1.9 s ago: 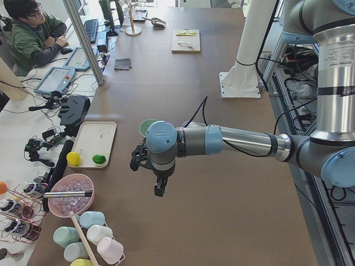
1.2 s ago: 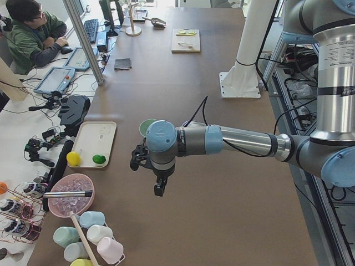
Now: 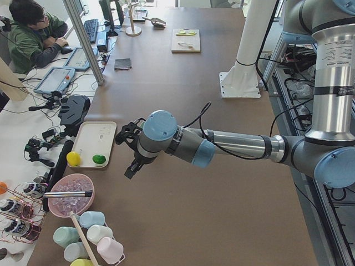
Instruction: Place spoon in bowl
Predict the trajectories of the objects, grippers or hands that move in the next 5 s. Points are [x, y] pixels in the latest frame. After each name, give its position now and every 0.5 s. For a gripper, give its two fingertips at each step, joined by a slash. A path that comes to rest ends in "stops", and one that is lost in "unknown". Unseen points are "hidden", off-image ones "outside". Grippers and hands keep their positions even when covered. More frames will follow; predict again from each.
green bowl: hidden hidden hidden hidden [149, 128] hidden hidden [162, 82] [167, 79] [169, 79] [171, 80]
robot's left gripper: [131, 174]/[145, 158] [135, 169]/[147, 153] [142, 156]/[150, 141] [142, 147]/[148, 133] [146, 145]/[151, 133] [146, 135]/[147, 133] [148, 109]/[148, 109] [162, 90]/[163, 89] [167, 86]/[167, 86] [169, 85]/[170, 84] [162, 89]/[164, 80]
robot's right gripper: [175, 0]/outside [174, 10]/[174, 6] [173, 24]/[174, 20] [173, 27]/[174, 22] stops

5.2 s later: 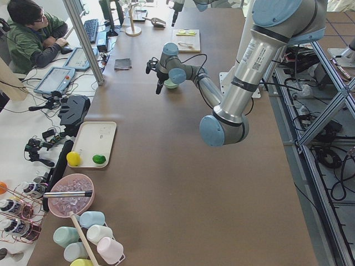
white spoon: [186, 44] [186, 44] [186, 44] [186, 44] [186, 44] [186, 44] [186, 44] [184, 47] [179, 59] [175, 71] [172, 77]
robot's left gripper: [157, 94]/[161, 84] [141, 124]/[149, 113] [135, 137]/[145, 125] [135, 137]/[145, 126] [136, 137]/[145, 126] [136, 137]/[145, 126] [136, 137]/[145, 126] [136, 137]/[145, 126] [136, 136]/[145, 124] [137, 136]/[145, 125] [138, 138]/[146, 126]
robot's right gripper: [173, 28]/[174, 24] [175, 34]/[178, 29] [179, 42]/[182, 38] [181, 44]/[184, 40] [182, 45]/[184, 41] [183, 45]/[184, 44] [183, 45]/[184, 44] [180, 48]/[180, 47] [180, 57]/[181, 56] [174, 71]/[175, 70] [168, 72]/[171, 71]

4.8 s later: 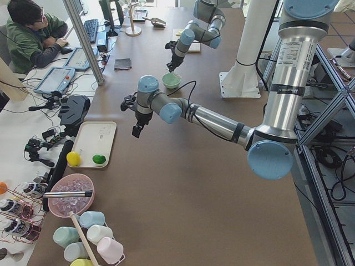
robot's left gripper: [137, 137]/[146, 125] [138, 139]/[147, 126] [140, 141]/[148, 129] [143, 145]/[152, 132] [148, 173]/[157, 155] [155, 187]/[161, 168] [163, 192]/[169, 172] [170, 192]/[175, 172] [171, 192]/[176, 172] stops
robot's right gripper: [171, 73]/[172, 72] [166, 72]/[172, 69] [172, 58]/[176, 51] [171, 39]/[173, 31] [172, 17]/[170, 11] [178, 7]/[176, 2] [186, 6]/[185, 2] [190, 4]/[189, 0] stops

